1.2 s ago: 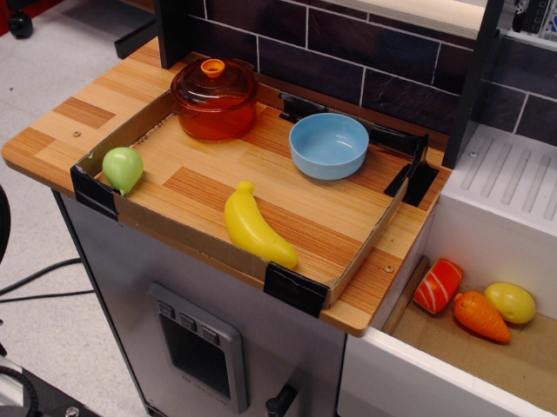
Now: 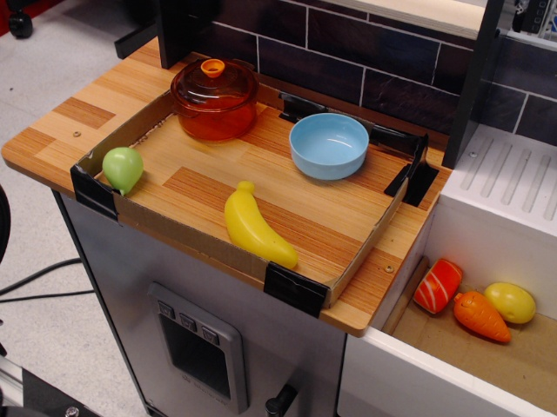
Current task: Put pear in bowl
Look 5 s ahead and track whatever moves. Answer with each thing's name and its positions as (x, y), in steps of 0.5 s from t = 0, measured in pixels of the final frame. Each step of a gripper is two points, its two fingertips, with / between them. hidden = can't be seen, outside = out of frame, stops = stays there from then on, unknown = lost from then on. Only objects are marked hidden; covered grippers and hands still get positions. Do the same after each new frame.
green pear: (123, 169) (123, 169) (123, 169) (123, 169) (126, 170) (127, 162) (155, 133) (230, 85) (311, 87) (322, 133) (330, 141)
black robot gripper: outside (99, 72)/(156, 79) (92, 127)/(144, 139) (96, 151)/(146, 165) (99, 173)/(147, 187) (104, 173)/(147, 185) (132, 145)/(175, 155) (203, 101)/(253, 109) (284, 103)/(334, 110) (295, 119)/(352, 128) (293, 108)/(354, 118)

